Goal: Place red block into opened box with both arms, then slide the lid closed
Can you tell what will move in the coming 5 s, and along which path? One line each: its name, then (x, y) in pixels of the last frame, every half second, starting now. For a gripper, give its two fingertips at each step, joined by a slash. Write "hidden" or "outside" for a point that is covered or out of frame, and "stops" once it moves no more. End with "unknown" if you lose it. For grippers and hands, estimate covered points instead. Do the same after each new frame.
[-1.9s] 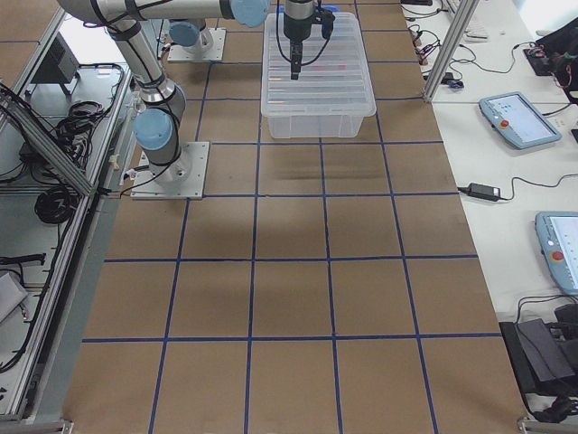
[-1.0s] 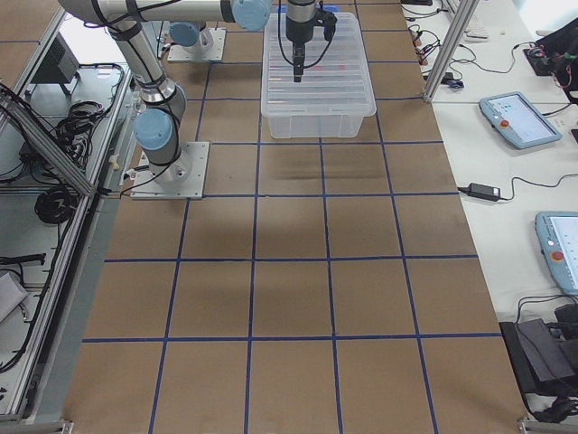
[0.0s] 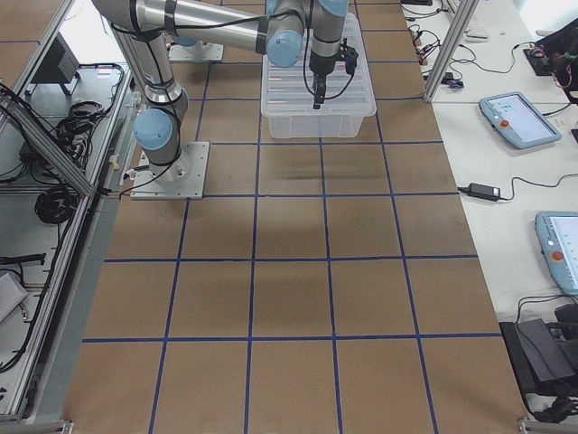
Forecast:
clear plastic box lid: (315, 62) (315, 63) (315, 63) (315, 63) (315, 67) (316, 77) (316, 86) (316, 89) stops
robot's left gripper: outside outside outside outside outside outside outside outside (304, 7)/(311, 16) (304, 14)/(309, 22) (307, 16)/(310, 19)
robot's right gripper: (316, 90)/(316, 109) (319, 102)/(319, 121) (318, 111)/(318, 130) (319, 113)/(319, 132) (319, 120)/(320, 139) (320, 132)/(321, 152) (320, 140)/(321, 160) (319, 143)/(321, 163) (318, 147)/(320, 168) (319, 146)/(320, 167) (317, 130)/(318, 151)

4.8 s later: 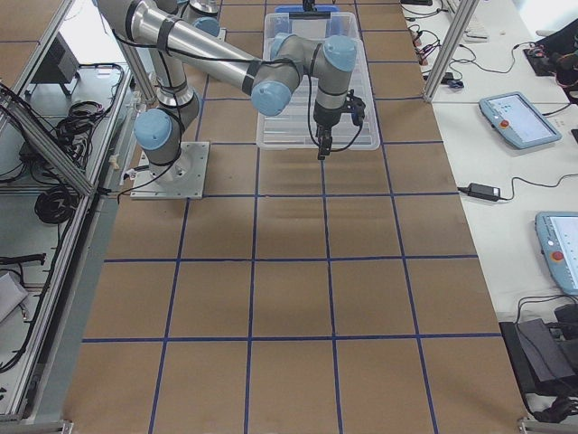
robot's left gripper: (305, 18)/(308, 22) outside/(314, 2) outside (316, 11)/(317, 15) (309, 31)/(310, 35) (305, 44)/(306, 49) (302, 52)/(303, 56) (310, 41)/(312, 50) (317, 7)/(321, 18) outside outside
robot's right gripper: (319, 138)/(321, 159) (307, 108)/(306, 129) (299, 97)/(298, 118) (299, 93)/(298, 113) (299, 95)/(298, 115) (299, 95)/(297, 116) (299, 95)/(297, 116) (299, 96)/(298, 116) (299, 98)/(298, 118) (309, 116)/(309, 137) (317, 145)/(318, 167)

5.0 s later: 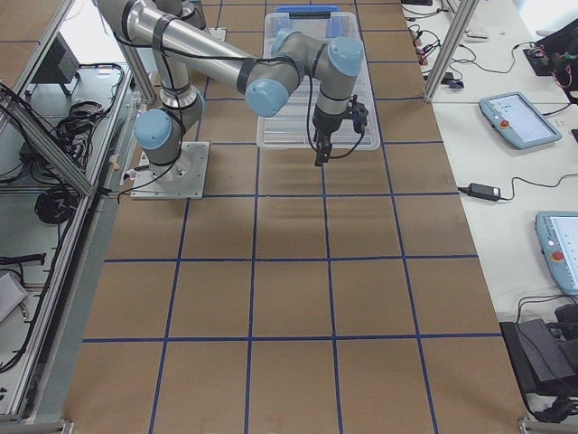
clear plastic box lid: (316, 93) (316, 93) (316, 92) (316, 89) (316, 80) (316, 70) (316, 65) stops
robot's right gripper: (317, 143)/(318, 166) (318, 157)/(319, 180) (317, 155)/(318, 178) (316, 149)/(318, 171) (316, 138)/(317, 159) (317, 128)/(317, 147) (317, 122)/(316, 141) (317, 120)/(316, 139) (317, 119)/(316, 139) (320, 116)/(319, 135) (309, 92)/(308, 112)

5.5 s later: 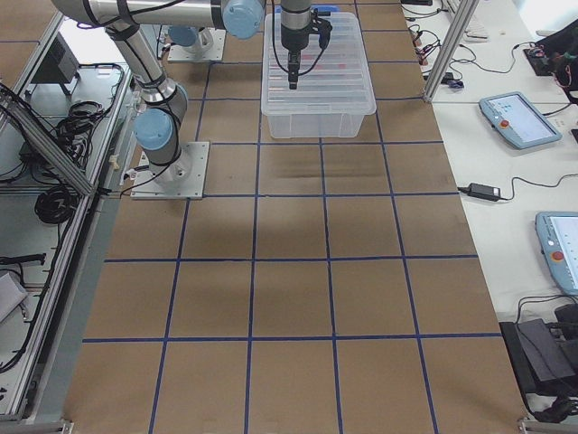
robot's right gripper: (295, 70)/(293, 89) (291, 65)/(291, 83) (292, 65)/(291, 83) (294, 61)/(293, 80) stops

